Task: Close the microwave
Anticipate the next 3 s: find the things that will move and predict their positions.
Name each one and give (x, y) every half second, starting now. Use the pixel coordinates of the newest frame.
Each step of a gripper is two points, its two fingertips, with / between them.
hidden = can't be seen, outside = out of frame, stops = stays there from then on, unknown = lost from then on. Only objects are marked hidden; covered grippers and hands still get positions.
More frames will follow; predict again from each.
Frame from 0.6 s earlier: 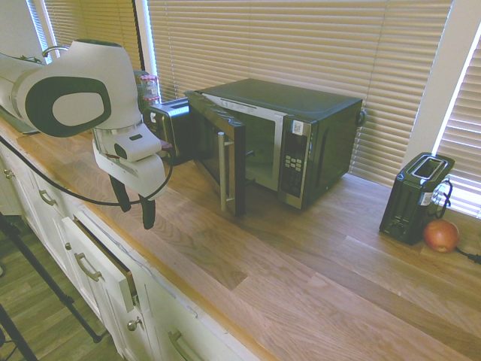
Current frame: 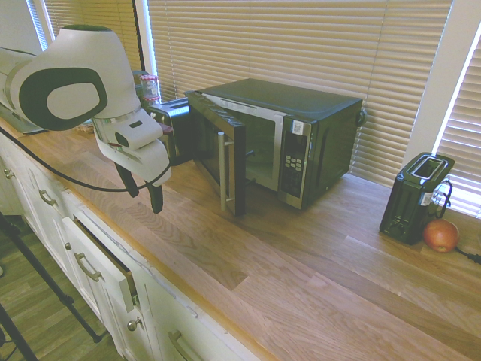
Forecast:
microwave door: (215, 149) (218, 149) (222, 148) (226, 148) (234, 145) stops
gripper: (161, 204)/(141, 191) (188, 168)/(167, 159) (216, 145)/(194, 139) (241, 140)/(218, 135) (256, 133)/(234, 129) (249, 133)/(228, 128) (218, 154)/(196, 147)

